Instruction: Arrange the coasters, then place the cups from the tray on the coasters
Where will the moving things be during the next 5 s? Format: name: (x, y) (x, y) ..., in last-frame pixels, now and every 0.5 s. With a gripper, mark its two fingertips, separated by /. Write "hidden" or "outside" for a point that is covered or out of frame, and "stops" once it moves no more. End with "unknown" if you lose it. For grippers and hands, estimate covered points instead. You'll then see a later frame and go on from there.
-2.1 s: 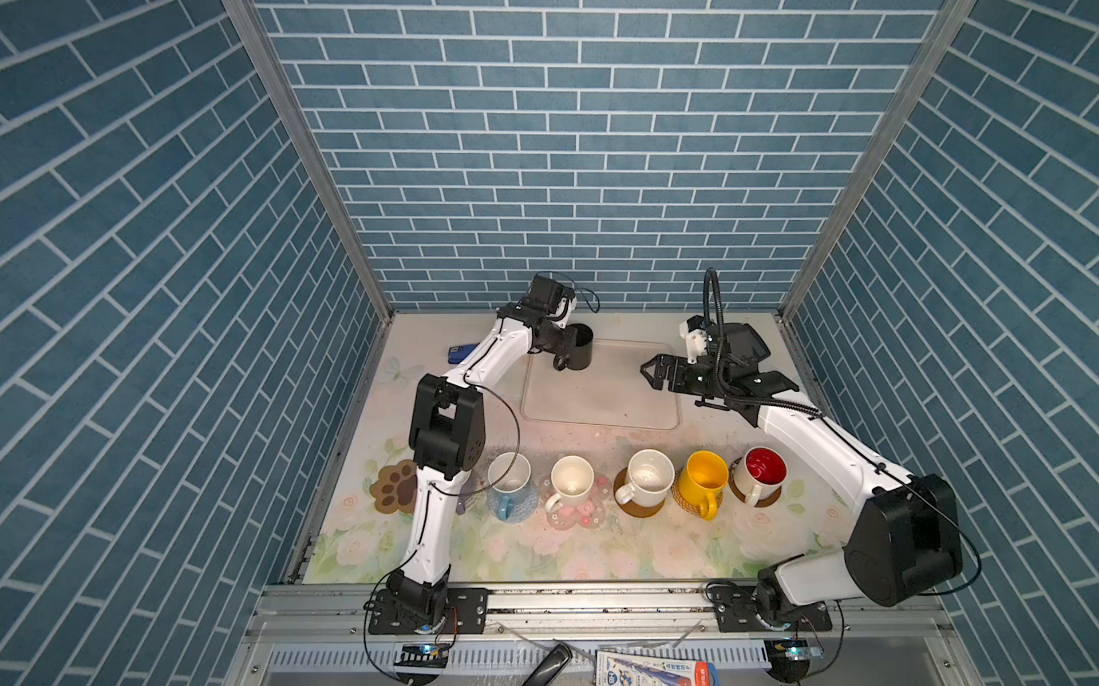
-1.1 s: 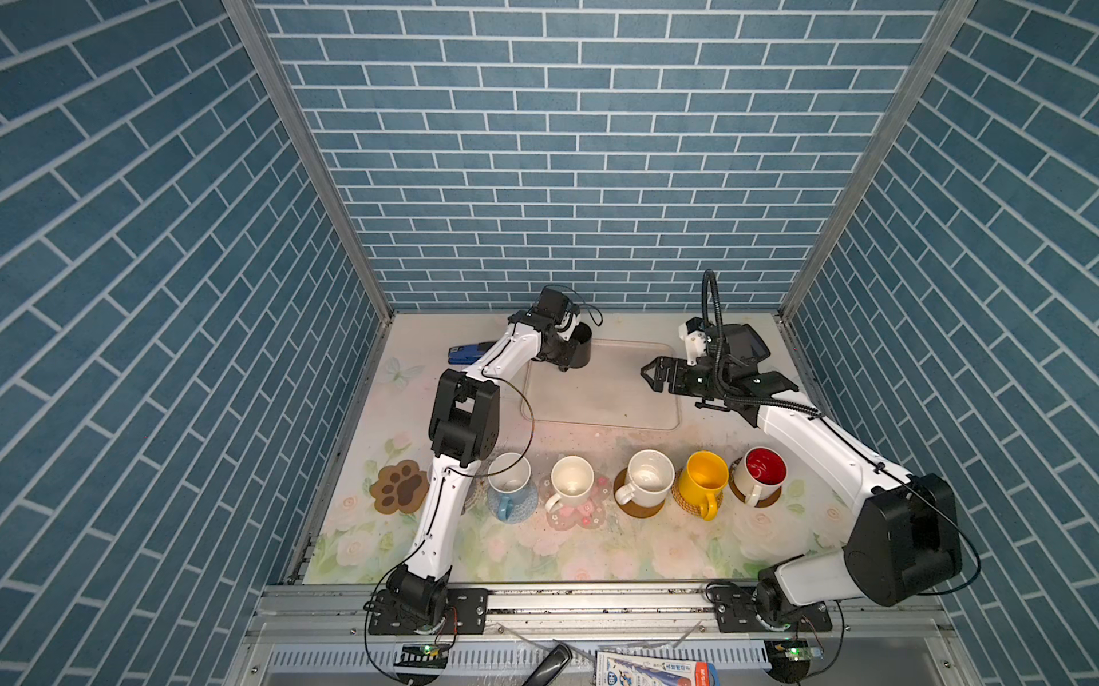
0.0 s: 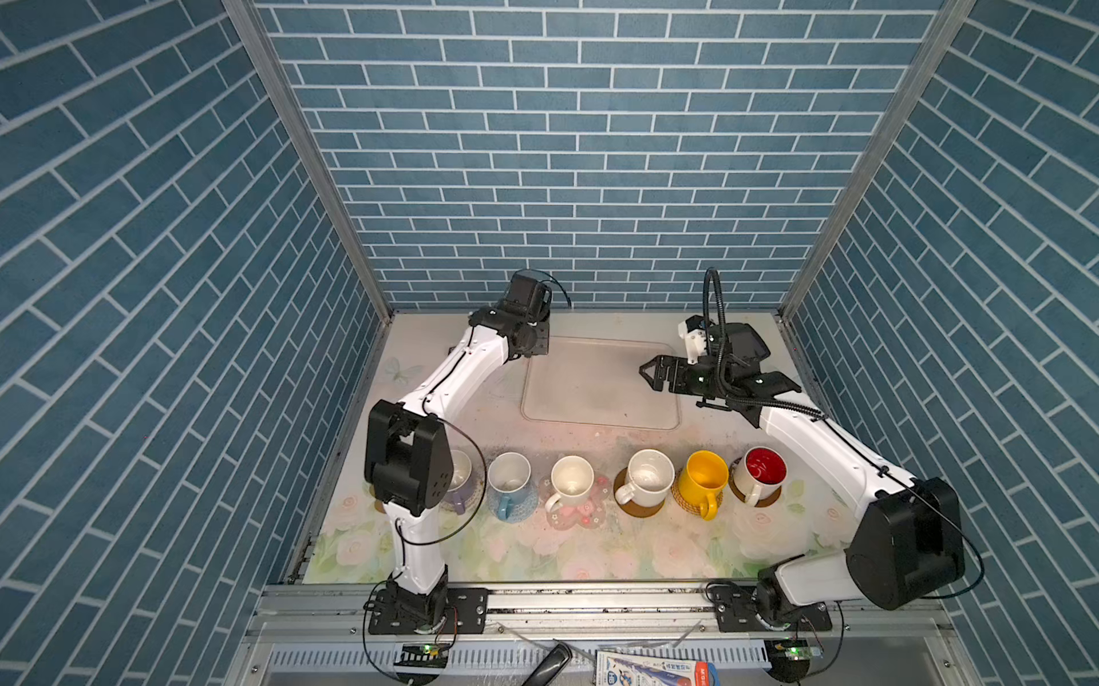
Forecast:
robot's left gripper: (526, 340)/(533, 340) (467, 377)/(475, 375) (421, 424)/(429, 420) (402, 482)/(410, 477) (401, 501)/(408, 495) (401, 503)/(407, 497) (395, 493)/(402, 487) (404, 492)/(411, 486) (404, 489)/(411, 483) (399, 495)/(416, 479) (389, 486)/(418, 460)
robot's right gripper: (642, 370)/(675, 374) (624, 378)/(656, 380) (584, 378)/(615, 376) (572, 378)/(603, 375) (565, 382)/(596, 380) (562, 386)/(593, 384) (561, 386)/(593, 384) (561, 387)/(593, 384) (560, 386)/(592, 383) (561, 385)/(592, 382) (562, 375)/(593, 372)

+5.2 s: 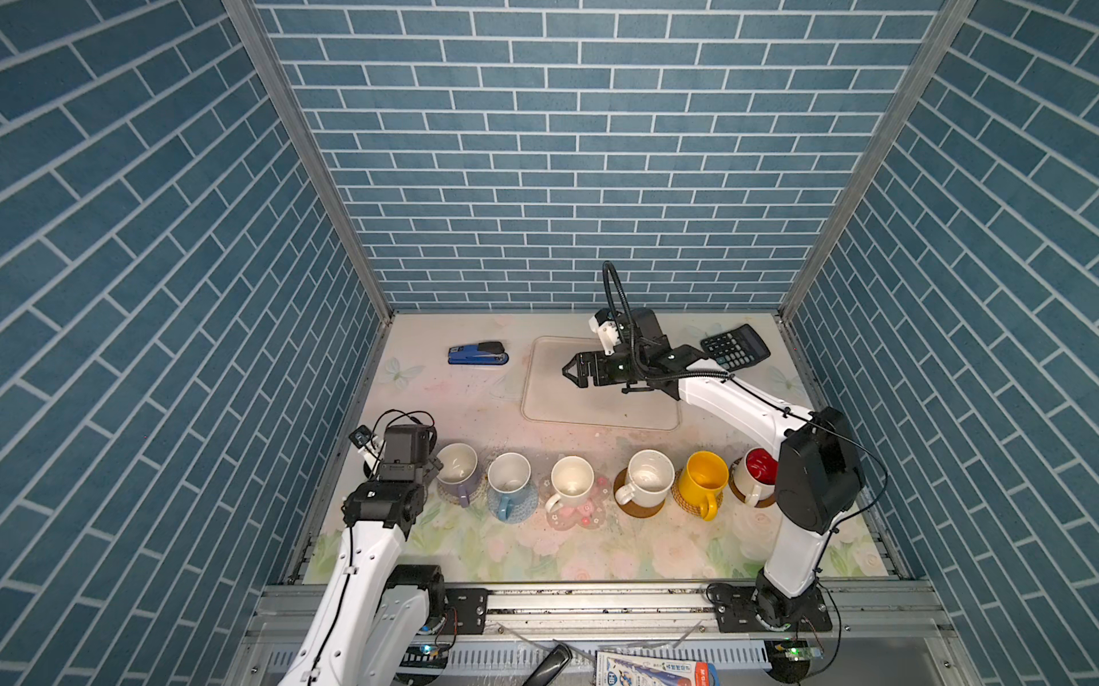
robot's left gripper: (385, 486)/(419, 456) (380, 442)/(425, 411) (408, 374)/(453, 355) (418, 367)/(464, 364) (433, 386)/(474, 387) (440, 396)/(480, 399) stops
robot's right gripper: (564, 371)/(596, 368) (599, 350)/(632, 348) (684, 352)/(725, 352) (743, 384)/(787, 392) (770, 383)/(812, 398) (766, 393)/(808, 409) (754, 400)/(794, 413) (743, 398)/(783, 408) (736, 401)/(776, 409) stops

